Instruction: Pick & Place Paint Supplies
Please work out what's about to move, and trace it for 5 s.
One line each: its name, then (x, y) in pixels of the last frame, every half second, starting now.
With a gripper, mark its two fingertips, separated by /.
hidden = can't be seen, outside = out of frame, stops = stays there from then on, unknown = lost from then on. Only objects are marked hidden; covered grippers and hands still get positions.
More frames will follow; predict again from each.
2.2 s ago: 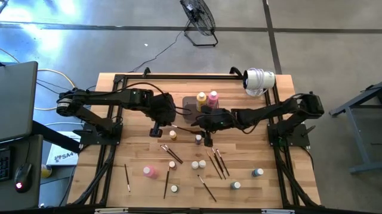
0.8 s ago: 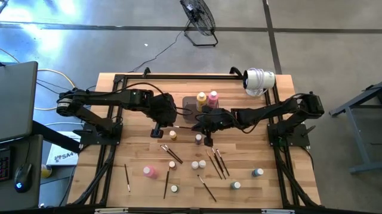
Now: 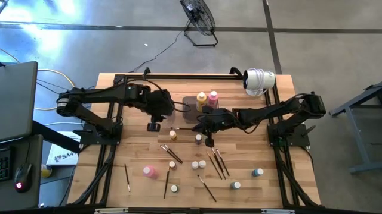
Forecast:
thin dark paintbrush: (186, 128) (187, 124) (187, 122) (183, 119) (180, 118) stops
robot's left gripper: (166, 113)/(165, 118) (164, 102)/(164, 107) (160, 110)/(160, 110) (161, 113)/(161, 113) (162, 116)/(162, 117) (168, 117)/(167, 117) (171, 118)/(171, 119) (172, 118)/(172, 119) (173, 113)/(171, 123) (175, 113)/(173, 122) (181, 115)/(179, 123)
robot's right gripper: (192, 130)/(192, 130) (195, 125)/(195, 125) (194, 124)/(194, 124) (190, 120)/(190, 120) (186, 120)/(186, 120) stops

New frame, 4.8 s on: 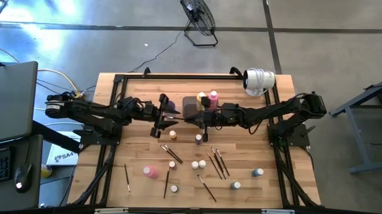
thin dark paintbrush: (179, 118) (180, 117) (180, 118) (180, 118) (180, 118) (179, 118) (174, 113) (165, 104) (166, 106) stops
robot's left gripper: (181, 114)/(179, 123) (180, 117)/(179, 122) (180, 117)/(179, 122) (180, 117)/(179, 122) (180, 119)/(180, 120) (180, 119)/(179, 119) (177, 110)/(177, 111) (171, 101)/(171, 101) (168, 101)/(168, 102) (166, 104)/(167, 105) (167, 104)/(169, 108)
robot's right gripper: (185, 120)/(185, 120) (185, 118)/(185, 118) (185, 119)/(185, 119) (185, 119)/(185, 119) (185, 119)/(185, 119) (187, 122)/(187, 119) (198, 121)/(198, 117) stops

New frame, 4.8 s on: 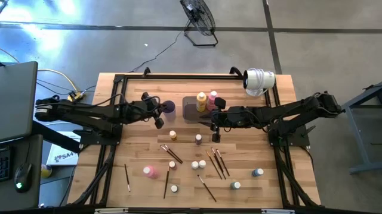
robot's left gripper: (167, 105)/(168, 107) (169, 100)/(172, 105) (170, 106)/(170, 109) (170, 109)/(170, 109) (170, 109)/(170, 110) (170, 110)/(170, 110) (170, 110)/(170, 110) (170, 110)/(170, 110) (170, 118)/(170, 119) stops
robot's right gripper: (199, 122)/(199, 118) (199, 122)/(199, 118) (199, 122)/(199, 118) (199, 122)/(199, 118) (199, 122)/(199, 118) (199, 122)/(199, 118) (197, 120)/(198, 116) (201, 124)/(202, 121) (210, 122)/(211, 119) (213, 126)/(215, 123) (216, 131)/(218, 129)

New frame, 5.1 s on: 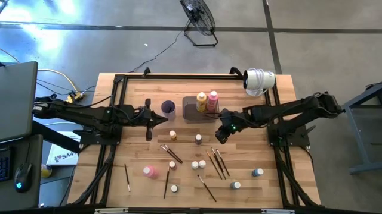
black paintbrush with silver ferrule: (223, 162) (223, 162) (223, 162) (223, 162) (223, 162) (223, 162) (223, 162) (223, 162) (223, 162) (226, 159) (221, 149)
robot's right gripper: (216, 133)/(218, 131) (216, 133)/(216, 133) (215, 134)/(215, 134) (216, 142)/(216, 142) (217, 147)/(219, 145) (217, 145)/(219, 143) (216, 148)/(218, 146) (215, 148)/(217, 146) (216, 151)/(217, 149) (216, 150)/(216, 150) (213, 141)/(213, 141)

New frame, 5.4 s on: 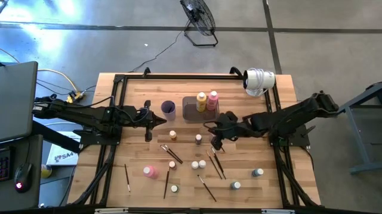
black paintbrush with silver ferrule: (217, 141) (204, 128) (198, 123) (195, 122) (194, 122) (194, 122) (195, 124) (195, 123) (194, 121) (186, 114) (175, 107)
robot's left gripper: (167, 121)/(167, 121) (167, 121)/(167, 121) (174, 118)/(174, 121) (182, 115)/(183, 124) (195, 117)/(195, 125) (197, 121)/(196, 125) (196, 123)/(196, 124) (196, 123)/(196, 123) (196, 123)/(196, 123) (188, 112)/(189, 112) (173, 100)/(173, 100)
robot's right gripper: (209, 130)/(209, 130) (199, 120)/(199, 120) (195, 116)/(195, 116) (192, 119)/(192, 119) (191, 119)/(191, 119) (191, 119)/(191, 119) (192, 117)/(192, 117) (191, 117)/(191, 117) (192, 118)/(192, 117) (197, 121)/(197, 116) (201, 126)/(201, 123)

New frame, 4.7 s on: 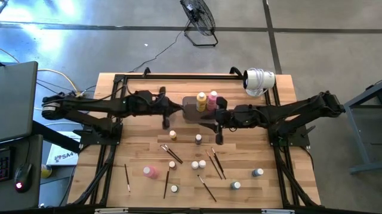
black paintbrush with silver ferrule: (181, 109) (170, 106) (164, 104) (166, 105) (168, 107) stops
robot's left gripper: (182, 106)/(183, 107) (167, 100)/(167, 100) (165, 100)/(165, 100) (166, 102)/(167, 102) (169, 103)/(169, 104) (168, 97)/(171, 102) (170, 98)/(170, 102) (168, 103)/(168, 103) (167, 104)/(167, 104) (162, 108)/(162, 108) (155, 113)/(155, 113)
robot's right gripper: (199, 123)/(200, 119) (201, 126)/(202, 123) (201, 126)/(201, 123) (201, 123)/(201, 120) (201, 122)/(201, 119) (201, 122)/(201, 119) (201, 123)/(201, 120) (201, 123)/(201, 120) (201, 123)/(201, 120) (202, 123)/(202, 120) (210, 118)/(211, 116)

